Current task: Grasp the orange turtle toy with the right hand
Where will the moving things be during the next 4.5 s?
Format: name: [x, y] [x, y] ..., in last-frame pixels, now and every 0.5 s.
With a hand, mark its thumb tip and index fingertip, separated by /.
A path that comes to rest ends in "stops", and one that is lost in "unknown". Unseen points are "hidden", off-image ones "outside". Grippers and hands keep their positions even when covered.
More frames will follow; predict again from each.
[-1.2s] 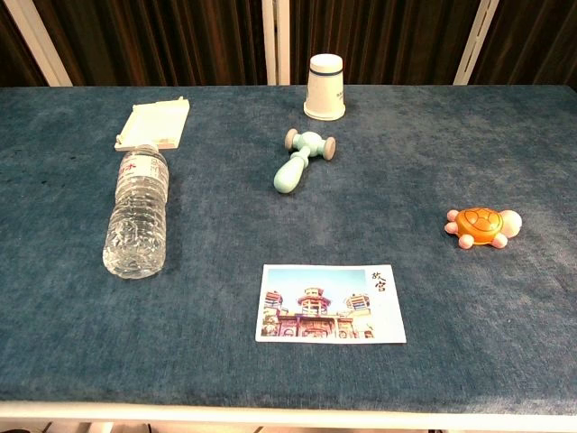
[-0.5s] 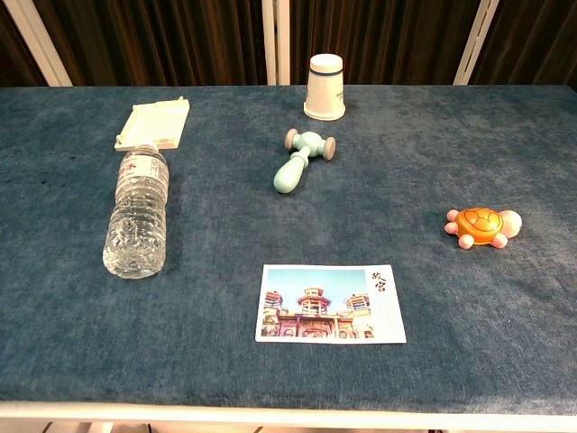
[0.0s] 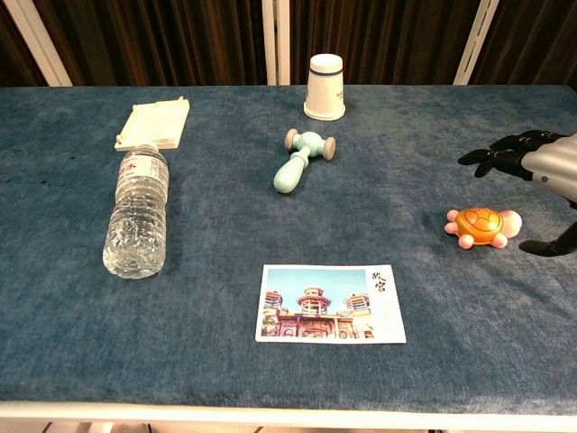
orange turtle toy: [482, 226] [477, 224] [478, 222] [488, 216] [499, 210] [495, 220] [494, 219] [498, 220] [504, 226] [503, 224]
right robot hand: [520, 245]/[459, 161] [499, 239]/[450, 182] [490, 228]/[463, 199] [499, 222]/[476, 198] [511, 216]/[488, 193] [510, 225]/[474, 189] [502, 220]/[478, 193] [502, 222]/[475, 186] [513, 230]/[461, 164] [506, 226]/[490, 207]

